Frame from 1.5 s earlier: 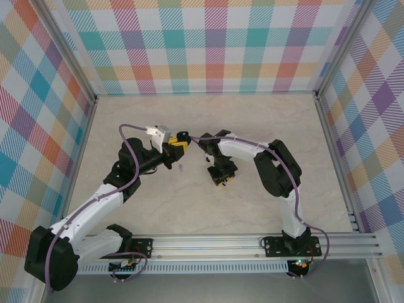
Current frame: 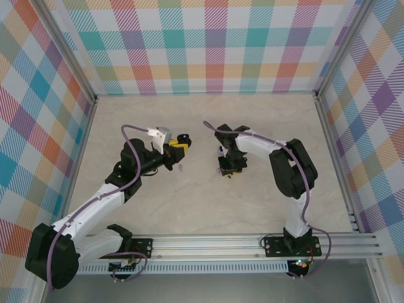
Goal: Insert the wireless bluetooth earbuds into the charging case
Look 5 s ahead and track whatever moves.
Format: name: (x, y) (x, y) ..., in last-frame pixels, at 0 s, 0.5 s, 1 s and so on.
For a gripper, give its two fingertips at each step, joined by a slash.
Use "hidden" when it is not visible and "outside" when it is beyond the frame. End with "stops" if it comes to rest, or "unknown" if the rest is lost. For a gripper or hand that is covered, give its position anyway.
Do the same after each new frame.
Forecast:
black charging case: (184, 140) (184, 140) (183, 141) (183, 141) (183, 141) (183, 141) (183, 141) (183, 141) (183, 141) (186, 141) (194, 139)
black earbud: (229, 176) (228, 176) (228, 176) (228, 176) (228, 176) (228, 176) (228, 176) (229, 176) (231, 173) (233, 169) hidden
robot's left gripper: (184, 144)/(187, 146) (184, 144)/(187, 146) (183, 144)/(186, 146) (183, 144)/(186, 146) (183, 144)/(186, 146) (183, 144)/(186, 146) (183, 144)/(186, 146) (183, 144)/(186, 146) (183, 144)/(185, 146) (185, 146)/(187, 148) (195, 146)/(197, 148)
robot's right gripper: (226, 175)/(231, 174) (223, 176)/(232, 172) (222, 174)/(229, 170) (223, 176)/(229, 171) (224, 177)/(229, 172) (224, 177)/(230, 173) (226, 177)/(231, 173) (227, 177)/(231, 173) (228, 176)/(231, 173) (228, 158)/(232, 158) (217, 135)/(219, 135)

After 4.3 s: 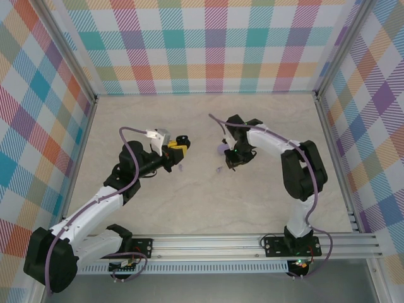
black charging case: (183, 141) (191, 139) (199, 138) (204, 136) (205, 134) (205, 133) stops
robot's left gripper: (183, 145)/(185, 147) (191, 147)/(193, 149) (199, 142)/(201, 145) (205, 137)/(208, 140) (207, 136)/(210, 140) stops
robot's right gripper: (231, 167)/(234, 166) (221, 143)/(223, 143) (212, 129)/(214, 129) (205, 129)/(207, 128) (205, 127)/(208, 125) (205, 128)/(209, 126) (205, 129)/(208, 127) (205, 131)/(209, 128) (206, 132)/(210, 129) (207, 133)/(211, 130) (208, 135)/(213, 131)

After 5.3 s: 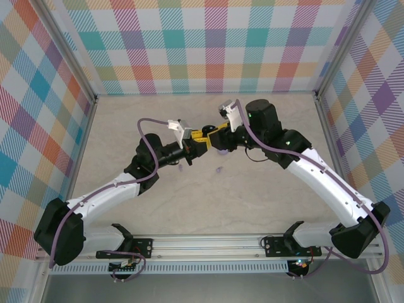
black charging case: (209, 132) (209, 132) (210, 131) (210, 131) (210, 130) (210, 131) (211, 132) (211, 132) (212, 133) (213, 134) (217, 137)
robot's left gripper: (209, 136)/(211, 139) (210, 133)/(212, 136) (210, 134)/(212, 138) (210, 134)/(212, 138) (210, 133)/(212, 136) (210, 134)/(212, 137) (211, 135)/(213, 139) (211, 135)/(213, 138) (211, 136)/(213, 139) (211, 137)/(213, 140) (218, 140)/(219, 144)
robot's right gripper: (208, 136)/(213, 132) (213, 134)/(221, 130) (218, 133)/(225, 129) (216, 137)/(223, 133) (212, 139)/(219, 135) (221, 133)/(222, 133) (218, 135)/(218, 135) (213, 137)/(214, 136) (210, 136)/(211, 135) (217, 131)/(221, 129) (226, 130)/(231, 129)

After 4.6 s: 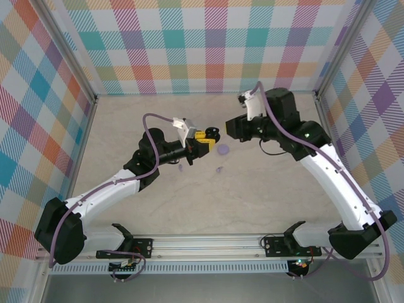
black charging case: (213, 134) (218, 138) (219, 137) (201, 129) (196, 149) stops
robot's left gripper: (212, 138)/(214, 141) (219, 140)/(220, 144) (221, 139)/(223, 142) (198, 128)/(202, 128) (195, 150)/(198, 149) (184, 149)/(196, 147) (206, 127)/(215, 125) (221, 138)/(227, 137) (223, 145)/(226, 144) (214, 151)/(218, 151) (208, 145)/(215, 143)
robot's right gripper: (224, 125)/(229, 123) (224, 132)/(228, 131) (226, 128)/(231, 127) (239, 134)/(247, 133) (239, 140)/(247, 139) (235, 146)/(244, 145) (230, 151)/(236, 152) (229, 157)/(232, 158) (229, 158)/(232, 159) (228, 152)/(231, 153) (229, 151)/(235, 153)

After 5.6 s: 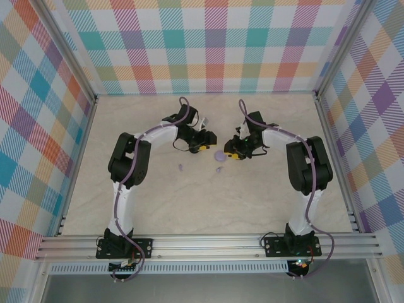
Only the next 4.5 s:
purple charging case: (220, 156) (219, 157) (218, 158) (218, 159) (218, 159) (218, 159) (218, 158) (218, 157) (218, 138) (221, 132)
robot's left gripper: (209, 147)/(217, 145) (212, 153)/(218, 150) (214, 158)/(220, 155) (205, 161)/(213, 157) (209, 160)/(215, 156) (212, 161)/(218, 158) (214, 160)/(219, 156) (217, 158)/(219, 156) (216, 139)/(218, 139) (218, 132)/(219, 133)
robot's right gripper: (224, 153)/(229, 156) (224, 157)/(228, 160) (224, 158)/(227, 160) (224, 155)/(229, 157) (221, 153)/(225, 156) (220, 156)/(223, 158) (220, 156)/(223, 157) (220, 156)/(225, 158) (231, 131)/(238, 133) (232, 134)/(236, 131)

